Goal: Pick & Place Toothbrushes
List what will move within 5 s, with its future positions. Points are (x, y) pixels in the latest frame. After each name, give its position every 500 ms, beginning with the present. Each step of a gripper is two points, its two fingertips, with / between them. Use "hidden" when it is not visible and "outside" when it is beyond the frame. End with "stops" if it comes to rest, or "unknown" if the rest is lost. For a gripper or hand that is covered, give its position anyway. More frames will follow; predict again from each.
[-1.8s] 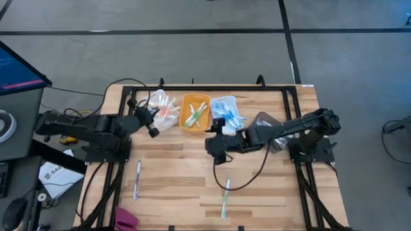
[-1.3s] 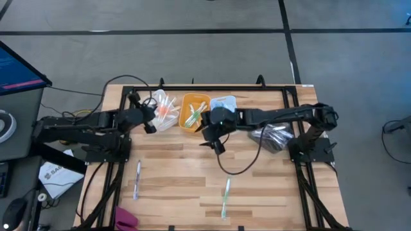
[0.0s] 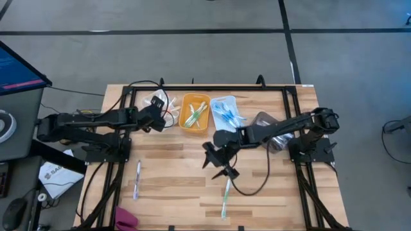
green and white toothbrush: (225, 198) (225, 198) (225, 198) (225, 198) (225, 198) (225, 198) (225, 198) (225, 198) (225, 198) (225, 194) (223, 188)
robot's left gripper: (161, 109)/(160, 109) (161, 111)/(160, 112) (161, 112)/(159, 114) (157, 105)/(155, 110) (163, 112)/(164, 118) (165, 123)/(165, 130) (164, 123)/(164, 129) (164, 121)/(165, 128) (163, 120)/(163, 127) (162, 119)/(163, 125) (167, 144)/(164, 151)
robot's right gripper: (211, 177)/(203, 167) (203, 170)/(195, 159) (201, 158)/(194, 147) (202, 160)/(195, 149) (210, 177)/(204, 168) (219, 191)/(220, 185) (222, 194)/(231, 189) (224, 191)/(234, 190) (224, 192)/(235, 192) (227, 190)/(228, 190) (215, 171)/(215, 171)

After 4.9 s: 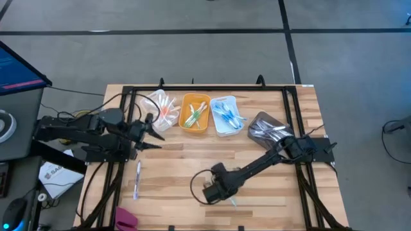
green and white toothbrush: (224, 190) (217, 181) (210, 171) (203, 162) (201, 155) (198, 148) (197, 128) (195, 104) (198, 102) (198, 103) (199, 107)
robot's left gripper: (165, 140)/(163, 147) (179, 163)/(174, 169) (191, 159)/(188, 166) (194, 155)/(191, 162) (194, 161)/(193, 162) (194, 156)/(194, 157) (194, 99)/(194, 100) (192, 93)/(192, 93) (204, 96)/(204, 96) (198, 96)/(199, 97) (196, 99)/(196, 100)
robot's right gripper: (221, 177)/(222, 177) (201, 166)/(201, 166) (195, 165)/(196, 164) (196, 160)/(196, 159) (195, 164)/(198, 159) (210, 167)/(216, 156) (227, 145)/(234, 132) (246, 114)/(253, 102) (264, 97)/(273, 87) (264, 100)/(272, 91) (263, 100)/(272, 91)

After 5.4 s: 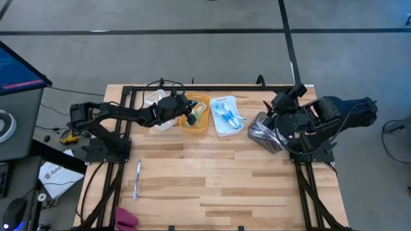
robot's left gripper: (196, 101)/(197, 102) (194, 104)/(196, 107) (192, 101)/(197, 106) (187, 119)/(189, 126) (179, 133)/(180, 139) (168, 157)/(169, 162) (152, 173)/(155, 176) (144, 176)/(146, 178) (134, 176)/(137, 178) (131, 172)/(135, 172) (134, 171)/(138, 172)
robot's right gripper: (264, 100)/(272, 90) (264, 101)/(272, 91) (265, 101)/(273, 91) (266, 101)/(273, 91) (269, 94)/(277, 85) stops

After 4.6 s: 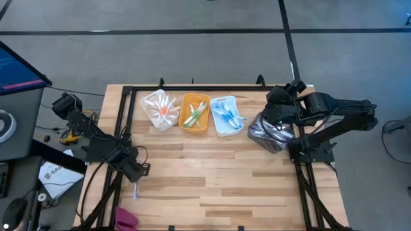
gray and white toothbrush: (137, 180) (136, 179) (135, 179) (153, 168) (173, 150) (182, 142) (185, 139) (196, 137) (242, 130) (273, 136) (277, 136)
robot's left gripper: (132, 172)/(136, 173) (135, 172)/(139, 173) (138, 171)/(138, 171) (159, 160)/(159, 160) (173, 140)/(174, 141) (189, 139)/(189, 140) (191, 138)/(191, 139) (192, 139)/(191, 143) (191, 133)/(192, 142) (184, 123)/(185, 131) (173, 122)/(174, 129)
robot's right gripper: (267, 94)/(275, 86) (267, 94)/(275, 86) (266, 94)/(275, 86) (262, 98)/(270, 89) (218, 141)/(217, 130) (197, 146)/(196, 136) (189, 147)/(188, 139) (192, 142)/(192, 141) (234, 124)/(234, 124) (271, 126)/(272, 126) (275, 138)/(275, 138)

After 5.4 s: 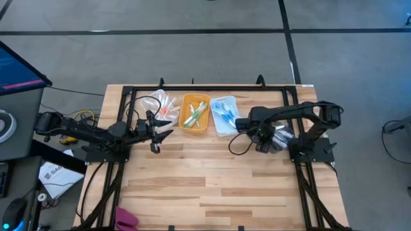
robot's left gripper: (173, 122)/(174, 130) (172, 121)/(174, 129) (174, 124)/(175, 126) (170, 130)/(170, 130) (169, 136)/(169, 136) (168, 140)/(168, 140) (160, 140)/(159, 140) (161, 140)/(161, 140) (156, 138)/(156, 138) (158, 139)/(158, 139) (162, 141)/(162, 141)
robot's right gripper: (270, 141)/(271, 138) (272, 141)/(276, 132) (264, 135)/(265, 125) (250, 140)/(249, 134) (248, 146)/(248, 145) (251, 148)/(251, 148) (251, 150)/(251, 150) stops

